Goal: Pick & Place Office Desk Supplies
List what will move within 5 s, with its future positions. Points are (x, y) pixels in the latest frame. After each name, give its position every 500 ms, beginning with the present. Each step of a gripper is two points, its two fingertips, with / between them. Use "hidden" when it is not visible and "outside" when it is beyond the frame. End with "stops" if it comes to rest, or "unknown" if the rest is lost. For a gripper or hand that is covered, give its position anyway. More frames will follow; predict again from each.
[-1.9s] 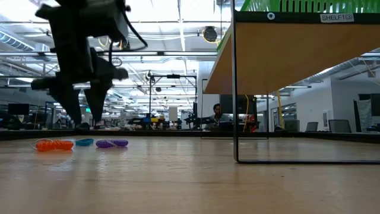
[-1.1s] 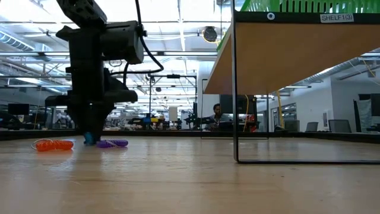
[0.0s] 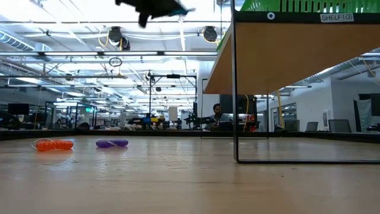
robot's left gripper: (185, 14)/(185, 13) outside outside outside outside (189, 4)/outside (178, 44)/(186, 37) (177, 45)/(186, 38) (136, 88)/(144, 82) (111, 141)/(120, 143) (108, 156)/(111, 159)
robot's right gripper: (256, 15)/(247, 29) (224, 11)/(219, 26) (210, 11)/(207, 28) (202, 18)/(201, 25) (201, 25)/(201, 25) (223, 22)/(223, 22) (256, 16)/(254, 20) (263, 17)/(252, 34) stops

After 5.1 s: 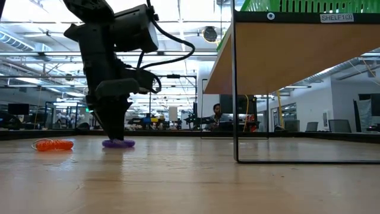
purple coil keychain: (118, 143) (138, 91) (181, 21) (191, 4) (191, 4) (191, 4) (194, 8) (193, 8) (191, 3) hidden hidden
robot's left gripper: (110, 157)/(111, 158) (141, 98)/(142, 98) (189, 8)/(189, 8) outside outside outside outside outside (192, 1)/outside (178, 5)/(188, 0) (178, 8)/(187, 3)
robot's right gripper: (263, 17)/(251, 32) (260, 15)/(250, 30) (237, 10)/(229, 26) (212, 8)/(206, 25) (200, 9)/(194, 26) (195, 7)/(191, 21) (193, 14)/(191, 26) (192, 20)/(191, 21) (196, 9)/(196, 10) outside outside

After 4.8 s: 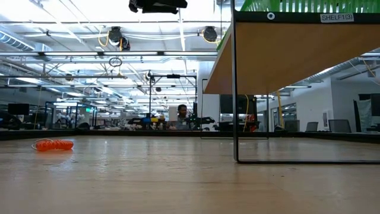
orange coil keychain: (53, 145) (53, 145) (53, 145) (53, 145) (53, 145) (53, 145) (55, 145) (64, 144) (120, 98) (182, 29) (197, 4)
robot's left gripper: (178, 8)/(188, 3) (178, 11)/(187, 6) (175, 22)/(184, 18) (175, 22)/(184, 18) (162, 51)/(169, 47) (86, 122)/(91, 118) (63, 143)/(69, 141) (56, 158)/(58, 159) (117, 109)/(117, 109) (186, 18)/(186, 18) (193, 3)/(193, 3)
robot's right gripper: outside outside outside outside/(295, 14) outside outside outside outside outside/(272, 5) outside (211, 13)/(211, 22)

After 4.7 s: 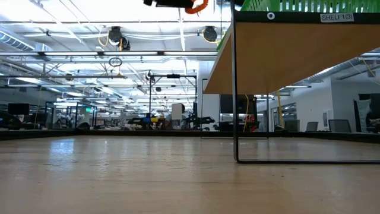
orange coil keychain: (197, 4) (197, 5) (197, 5) (197, 5) (200, 3) hidden hidden (348, 7) stops
robot's left gripper: (193, 5)/(193, 5) (193, 3)/(193, 3) (193, 4)/(194, 4) (192, 4)/(194, 2) outside (130, 15)/(133, 3) (114, 24)/(115, 9) (113, 24)/(113, 13) (103, 35)/(101, 23) (100, 54)/(96, 42) (101, 55)/(96, 43)
robot's right gripper: (231, 3)/(226, 12) (202, 18)/(202, 29) (198, 24)/(199, 31) (198, 27)/(198, 28) (215, 12)/(214, 13) outside outside outside (311, 31)/(308, 36) (316, 31)/(311, 37) (302, 50)/(297, 55)

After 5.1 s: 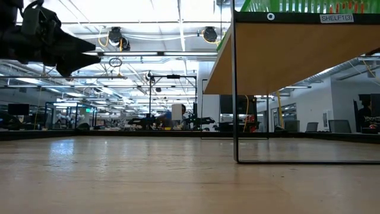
robot's right gripper: (300, 55)/(296, 60) (299, 75)/(295, 78) (293, 85)/(292, 86) (295, 90)/(299, 89) stops

